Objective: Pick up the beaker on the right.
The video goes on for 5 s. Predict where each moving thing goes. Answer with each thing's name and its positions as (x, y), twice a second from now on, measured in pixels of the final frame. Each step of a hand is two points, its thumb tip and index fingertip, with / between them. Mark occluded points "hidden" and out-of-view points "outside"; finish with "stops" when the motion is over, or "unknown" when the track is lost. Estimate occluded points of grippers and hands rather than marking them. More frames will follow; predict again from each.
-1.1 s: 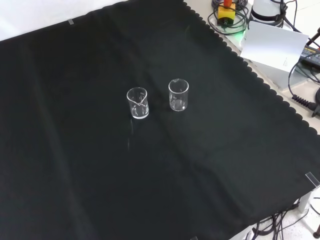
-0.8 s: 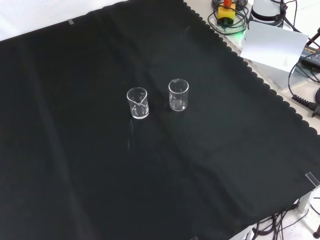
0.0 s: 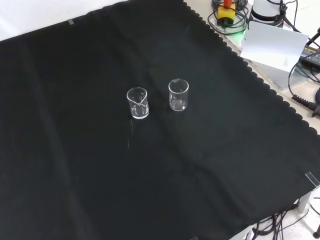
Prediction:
five-fingered robot hand: outside outside (142, 10)/(113, 7) (138, 23)/(106, 17) (138, 39)/(103, 34) (142, 61)/(107, 61) (144, 74)/(108, 76) (144, 81)/(107, 83) (146, 87)/(109, 92) (150, 90)/(113, 98) (153, 93)/(117, 101)

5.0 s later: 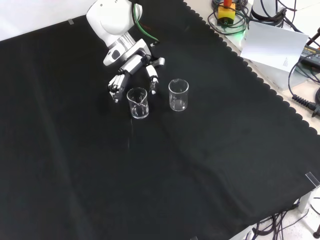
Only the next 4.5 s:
clear glass beaker: (138, 103) (138, 103) (138, 103) (138, 103) (138, 103) (138, 104) (140, 102) (138, 93) (134, 75) (134, 64)
five-fingered robot hand: (153, 93)/(117, 101) (152, 97)/(118, 106) (153, 99)/(118, 109) (153, 101)/(120, 111) (152, 103)/(121, 113) (152, 106)/(122, 115) (154, 106)/(128, 114) (152, 99)/(127, 104) (149, 82)/(121, 85) (150, 72)/(122, 74)

